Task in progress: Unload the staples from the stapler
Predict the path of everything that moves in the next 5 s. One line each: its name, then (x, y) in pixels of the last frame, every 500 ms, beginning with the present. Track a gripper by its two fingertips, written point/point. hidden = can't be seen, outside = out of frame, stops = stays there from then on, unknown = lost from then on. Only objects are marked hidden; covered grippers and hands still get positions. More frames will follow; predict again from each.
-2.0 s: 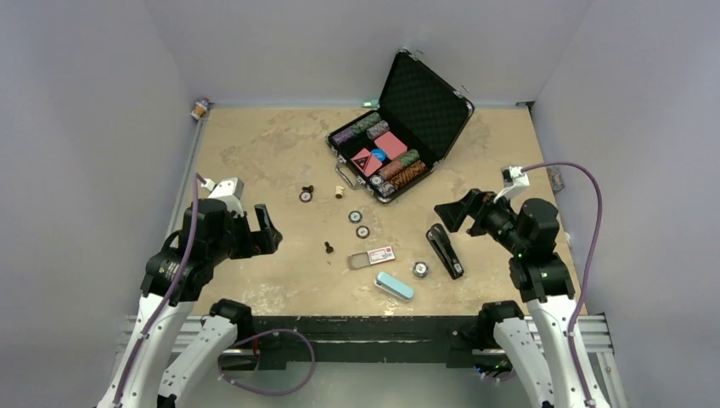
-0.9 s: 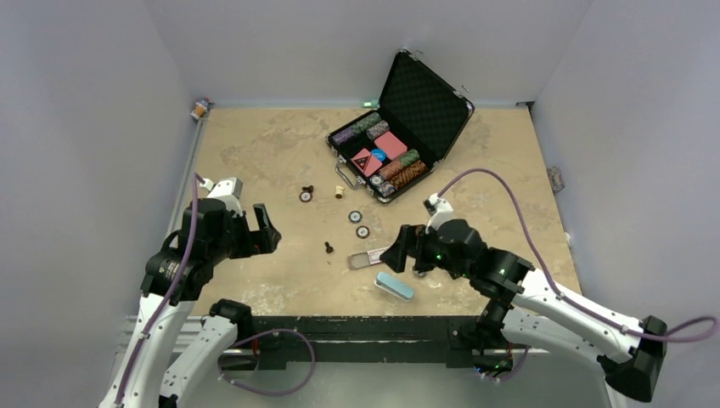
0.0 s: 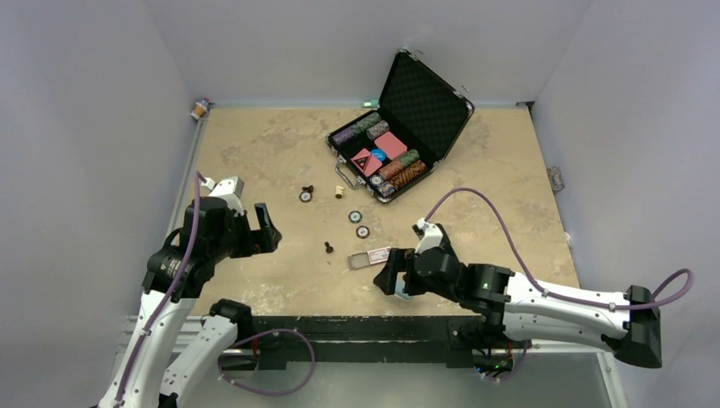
robot's right gripper: (375, 280)/(403, 277) (375, 286)/(404, 283) (374, 291)/(403, 287) (378, 294)/(398, 292) (379, 303)/(397, 301) (377, 307)/(397, 305) (391, 305)/(410, 307) (384, 300)/(405, 300) (385, 302)/(402, 301) (389, 302)/(399, 301) (364, 287)/(374, 286)

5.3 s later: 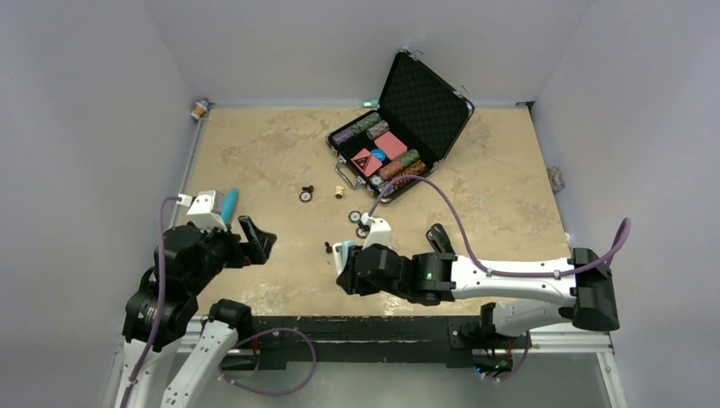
light blue stapler: (343, 259) (324, 252) (319, 239) (312, 244) (305, 247) (300, 248) (298, 248) (298, 250) (299, 251) (298, 249) (296, 243)
robot's left gripper: (241, 236)/(274, 235) (264, 234)/(292, 240) (286, 241)/(304, 257) (292, 238)/(302, 260) (295, 234)/(302, 254) (299, 236)/(306, 252) (301, 241)/(304, 253) (303, 246)/(304, 252) (302, 248)/(304, 253) (297, 242)/(303, 245) (292, 236)/(300, 236)
robot's right gripper: (340, 280)/(349, 278) (313, 276)/(321, 273) (313, 263)/(318, 260) (309, 272)/(311, 267) (301, 279)/(302, 273) (296, 276)/(298, 271) (296, 277)/(297, 271) (295, 279)/(297, 272) (295, 282)/(300, 262) (311, 276)/(322, 263) (329, 259)/(340, 254)

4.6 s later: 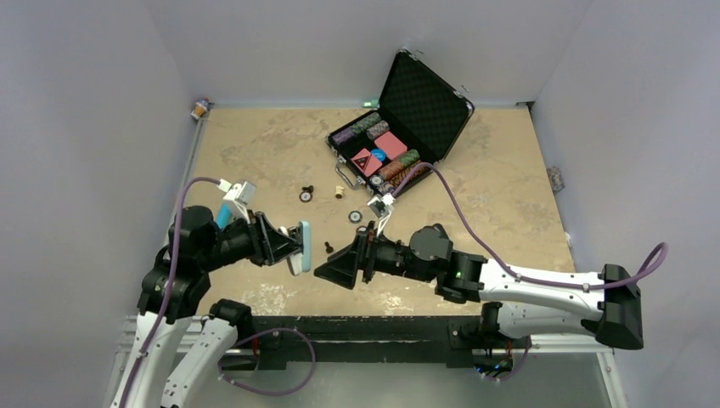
light blue stapler: (298, 248) (296, 241) (286, 243) (285, 245) (285, 246) (285, 246) (284, 247) (284, 248) (286, 256) (282, 266) (281, 258)
robot's left gripper: (295, 241)/(302, 243) (291, 235)/(300, 235) (280, 238)/(290, 238) (279, 240)/(289, 240) (279, 241)/(289, 241) (280, 242)/(290, 241) stops
robot's right gripper: (315, 271)/(328, 259) (334, 257)/(342, 254) (321, 246)/(321, 246) (295, 229)/(295, 229) (289, 231)/(289, 231) (290, 227)/(290, 227) (290, 232)/(290, 232) (289, 234)/(289, 234) (301, 258)/(301, 258) (295, 273)/(295, 273) (295, 315)/(296, 315)

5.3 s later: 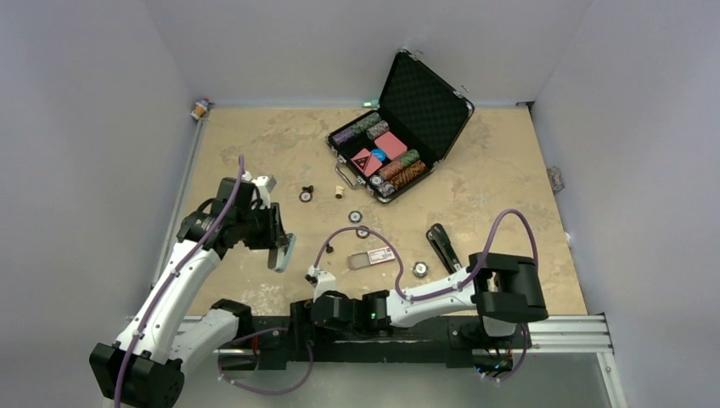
light blue stapler: (280, 251) (291, 250) (304, 245) (301, 243) (291, 244) (284, 245) (279, 245) (277, 245) (288, 238) (312, 240) (356, 231)
robot's left gripper: (277, 243)/(287, 242) (279, 241)/(289, 241) (304, 235)/(310, 234) (303, 233)/(305, 231) (292, 227)/(293, 227) (289, 230)/(289, 230) (284, 231)/(282, 231) (282, 230)/(281, 230) (279, 233)/(279, 236) (256, 242)/(278, 240) (251, 247)/(282, 243)
robot's right gripper: (285, 343)/(311, 335) (295, 327)/(317, 321) (314, 306)/(325, 298) (306, 280)/(317, 267) (285, 275)/(301, 260) (277, 277)/(292, 261) (265, 272)/(277, 257) (259, 272)/(267, 262) (263, 272)/(271, 265) (297, 265)/(306, 261) (344, 252)/(355, 251)

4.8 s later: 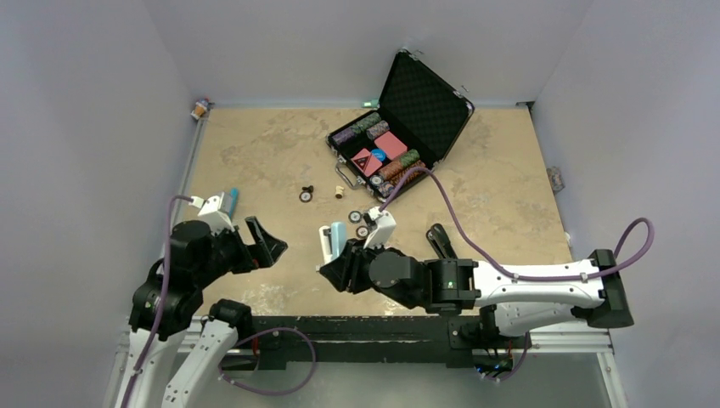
light blue stapler: (333, 245) (383, 215) hidden hidden hidden hidden (404, 204) hidden (404, 204) stops
robot's right gripper: (323, 267)/(333, 264) (369, 235)/(379, 236) (394, 214)/(404, 217) (398, 212)/(408, 215) (399, 212)/(408, 215) (385, 207)/(413, 216) (378, 201)/(408, 208) (363, 216)/(392, 215) (388, 226)/(415, 231) (421, 227)/(448, 244) (429, 231)/(456, 252)

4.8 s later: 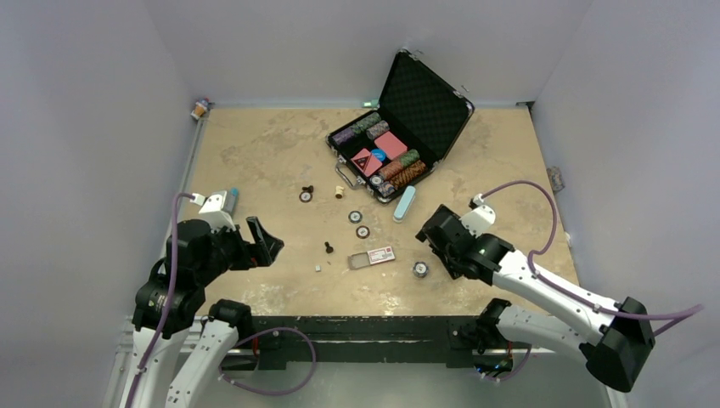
black stapler: (444, 250) (444, 252) (444, 252) (443, 252) (438, 255) (430, 258) (429, 259) (429, 259) (428, 258) (428, 257) (424, 242)
robot's right gripper: (425, 230)/(452, 249) (434, 219)/(460, 240) (426, 213)/(455, 228) (424, 222)/(452, 238) (416, 226)/(441, 240) (400, 224)/(428, 238) (419, 228)/(438, 256) (422, 243)/(430, 275) (430, 241)/(435, 269) (433, 251)/(434, 258) (433, 237)/(435, 244)

